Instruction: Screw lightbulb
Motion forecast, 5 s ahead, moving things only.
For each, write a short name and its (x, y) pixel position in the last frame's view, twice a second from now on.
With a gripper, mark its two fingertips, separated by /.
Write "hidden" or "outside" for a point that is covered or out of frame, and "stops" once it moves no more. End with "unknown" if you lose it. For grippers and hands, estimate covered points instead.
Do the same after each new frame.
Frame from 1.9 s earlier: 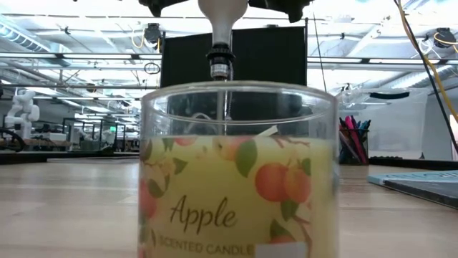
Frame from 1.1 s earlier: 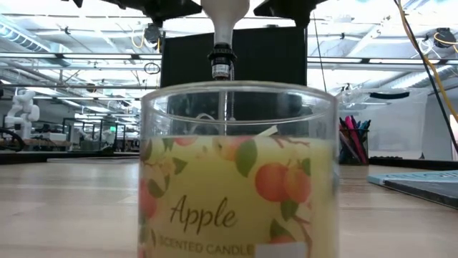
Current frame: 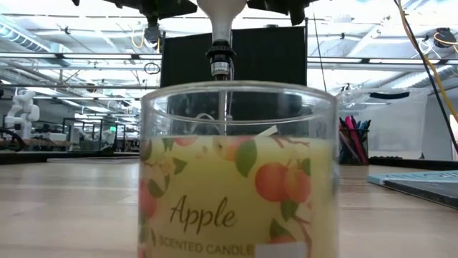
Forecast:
robot's left gripper: (196, 10)/(196, 10) (186, 2)/(186, 2) outside (178, 30)/(178, 30) (194, 58)/(194, 57) (203, 72)/(205, 68) (207, 77)/(211, 72) (209, 72)/(211, 68) (208, 67)/(211, 62) (199, 45)/(202, 40) (192, 22)/(193, 17)
robot's right gripper: (250, 2)/(250, 2) outside (275, 3)/(275, 3) (266, 25)/(266, 25) (239, 31)/(247, 40) (216, 25)/(227, 38) (209, 21)/(217, 31) (212, 23)/(218, 31) (215, 25)/(222, 36) (234, 24)/(239, 34) (245, 21)/(249, 25)

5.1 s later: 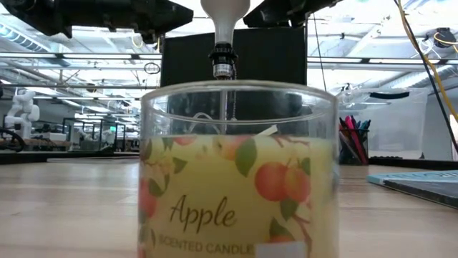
robot's left gripper: (192, 19)/(193, 15) (199, 11)/(199, 10) (195, 7)/(195, 7) (196, 1)/(196, 1) outside (199, 0)/(199, 0) (201, 1)/(201, 1) outside outside outside outside
robot's right gripper: (245, 19)/(249, 23) (250, 14)/(250, 14) (256, 4)/(256, 4) outside outside outside (252, 4)/(252, 4) (251, 8)/(251, 8) (253, 0)/(253, 0) outside outside

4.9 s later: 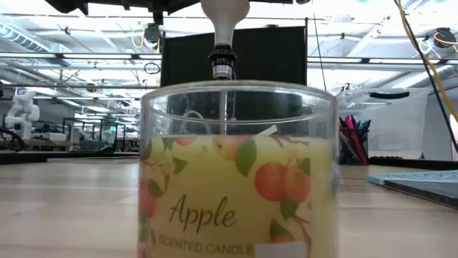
robot's left gripper: outside outside outside (204, 9)/(204, 9) (204, 5)/(204, 5) outside (195, 6)/(195, 6) (202, 4)/(202, 4) outside outside (200, 4)/(200, 4)
robot's right gripper: outside (252, 5)/(252, 5) (253, 4)/(253, 4) outside (253, 4)/(253, 4) (252, 9)/(252, 9) outside (252, 1)/(252, 1) (252, 8)/(252, 8) (253, 5)/(253, 5) outside

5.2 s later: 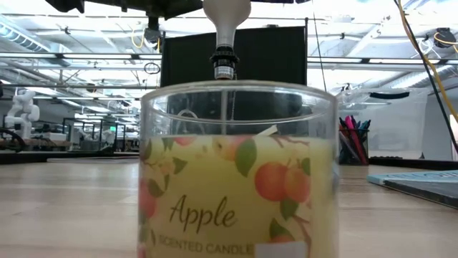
robot's left gripper: (202, 3)/(202, 3) outside outside outside (204, 5)/(204, 5) outside outside (196, 4)/(196, 4) (202, 6)/(202, 6) outside outside
robot's right gripper: outside (253, 5)/(253, 5) (254, 10)/(254, 10) outside outside (250, 8)/(250, 8) (257, 12)/(257, 12) outside outside (251, 6)/(251, 6) (251, 11)/(251, 11)

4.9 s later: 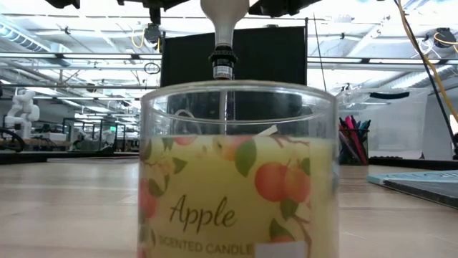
robot's left gripper: outside outside (201, 7)/(201, 7) (203, 9)/(203, 9) (204, 9)/(204, 9) (203, 8)/(203, 8) (202, 7)/(202, 7) (203, 0)/(203, 0) outside outside outside
robot's right gripper: (251, 10)/(251, 10) (253, 6)/(253, 6) (237, 2)/(237, 2) (236, 1)/(236, 1) outside outside outside outside (249, 6)/(249, 6) outside outside

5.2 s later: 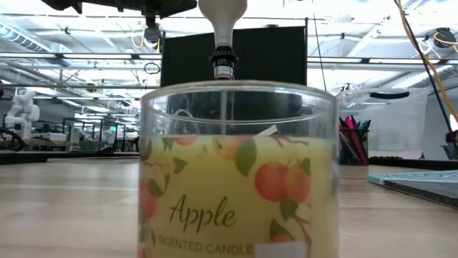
robot's left gripper: (196, 3)/(196, 3) (201, 1)/(201, 1) outside outside (205, 9)/(205, 9) (206, 5)/(206, 5) outside outside outside (206, 7)/(206, 7) (206, 8)/(206, 8)
robot's right gripper: outside outside outside outside outside outside (249, 6)/(249, 6) (249, 5)/(249, 5) (246, 1)/(246, 1) outside outside

